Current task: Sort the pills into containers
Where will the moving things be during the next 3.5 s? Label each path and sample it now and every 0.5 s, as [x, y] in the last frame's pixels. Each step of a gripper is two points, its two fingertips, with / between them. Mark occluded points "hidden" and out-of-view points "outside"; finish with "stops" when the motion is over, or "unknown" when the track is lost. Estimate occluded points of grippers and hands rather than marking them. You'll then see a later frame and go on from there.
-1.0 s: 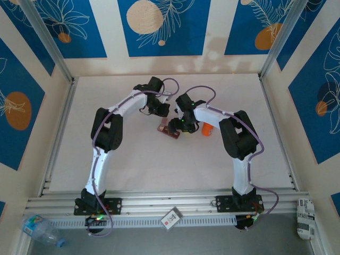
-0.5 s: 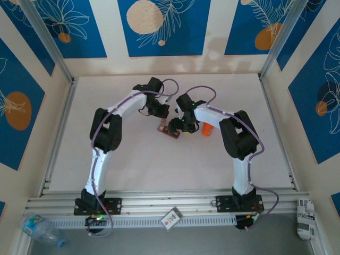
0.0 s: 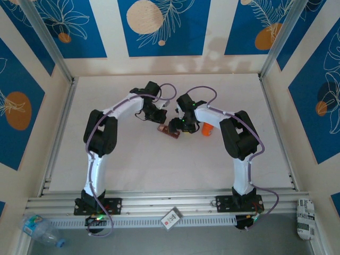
robot's left gripper: [164, 123]/[164, 123] [162, 129]/[162, 129] [162, 129]/[162, 129] [162, 129]/[162, 129] [162, 107]/[164, 108] [125, 85]/[145, 89] [98, 107]/[118, 110] [103, 123]/[122, 126]
robot's right gripper: [172, 132]/[184, 132] [172, 132]/[184, 132] [172, 132]/[184, 132] [172, 132]/[184, 132] [173, 118]/[186, 118] [206, 83]/[223, 88] [226, 106]/[244, 113] [224, 116]/[242, 119]

